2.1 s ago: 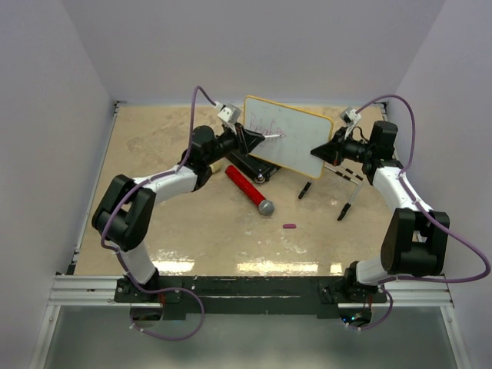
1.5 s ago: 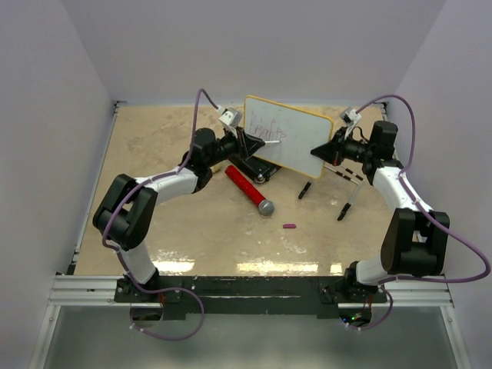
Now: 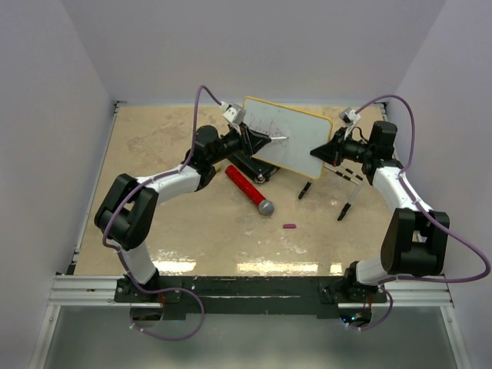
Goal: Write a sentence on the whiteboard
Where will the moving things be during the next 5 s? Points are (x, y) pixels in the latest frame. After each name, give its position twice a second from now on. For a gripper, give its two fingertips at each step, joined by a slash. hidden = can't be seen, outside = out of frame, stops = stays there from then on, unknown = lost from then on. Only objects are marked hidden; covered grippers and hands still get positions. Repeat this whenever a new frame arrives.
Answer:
white marker pen: (275, 138) (275, 140) (276, 142) (276, 144) (279, 140) (280, 138) (265, 133) (244, 137) (238, 147) (239, 150) (241, 151)
robot's left gripper: (269, 137)/(270, 138) (268, 140)/(269, 141) (268, 146)/(269, 147) (269, 143)/(270, 144) (271, 139)/(272, 140) (277, 136)/(278, 137) (259, 130)/(260, 131) (233, 139)/(234, 141) (232, 147)/(233, 149) stops

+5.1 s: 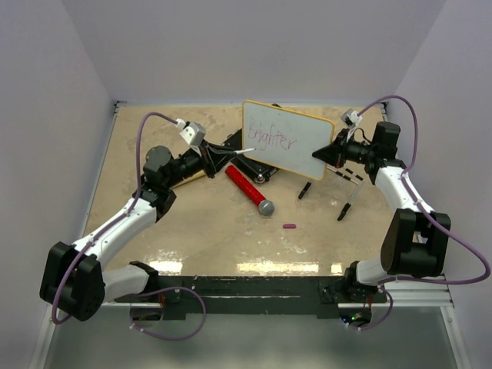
white marker pen: (241, 151) (237, 159) (259, 168) (277, 155) (284, 140) (286, 134) (290, 130) (291, 131) (289, 130) (289, 126) (292, 125)
robot's left gripper: (234, 151)/(235, 152) (229, 159)/(230, 161) (253, 174)/(255, 175) (274, 151)/(276, 152) (279, 139)/(281, 140) (280, 133)/(282, 134) (283, 130)/(285, 131) (289, 129)/(291, 130) (283, 130)/(285, 131) (284, 127)/(286, 127) (286, 126)/(288, 127)

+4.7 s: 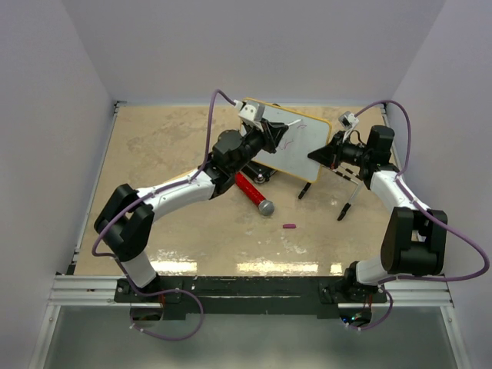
white marker pen: (290, 125) (292, 126) (293, 129) (291, 137) (292, 139) (294, 133) (298, 125) (298, 127) (298, 127) (298, 128) (296, 130)
robot's left gripper: (285, 125)/(287, 126) (286, 126)/(288, 127) (286, 129)/(288, 130) (285, 137)/(287, 138) (287, 139)/(288, 140) (289, 134)/(290, 135) (294, 123)/(296, 124) (293, 126)/(294, 127) (293, 126)/(295, 127) (293, 127)/(294, 128) (290, 131)/(291, 132)

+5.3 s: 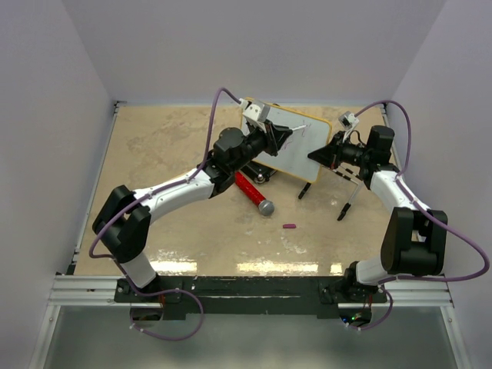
white marker pen: (294, 129) (294, 132) (297, 128) (297, 133) (297, 138) (299, 135) (300, 133) (299, 135) (298, 139) (300, 132) (302, 131)
robot's left gripper: (289, 129)/(291, 130) (289, 132)/(291, 133) (292, 128)/(294, 129) (292, 131)/(294, 132) (291, 139)/(292, 140) (294, 132)/(296, 133) (295, 132)/(296, 133) (294, 135)/(295, 135) (293, 139)/(294, 140) (295, 131)/(297, 132) (297, 130)/(298, 131)

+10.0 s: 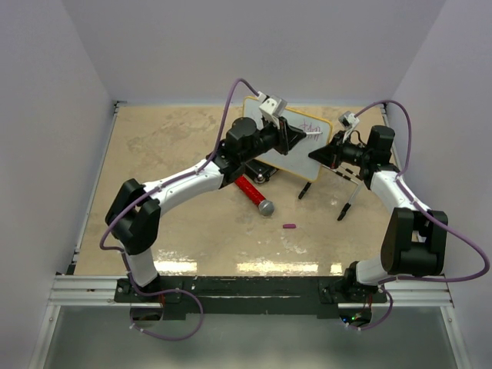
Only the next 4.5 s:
white marker pen: (309, 134) (312, 133) (312, 132) (310, 131) (308, 133) (307, 136) (308, 139) (306, 139) (284, 139) (264, 139)
robot's left gripper: (303, 132)/(305, 133) (306, 131)/(307, 132) (305, 130)/(307, 131) (304, 128)/(305, 129) (302, 131)/(303, 132) (300, 134)/(302, 135) (302, 138)/(303, 139) (305, 137)/(307, 138) (277, 134)/(279, 135) (251, 146)/(252, 147)

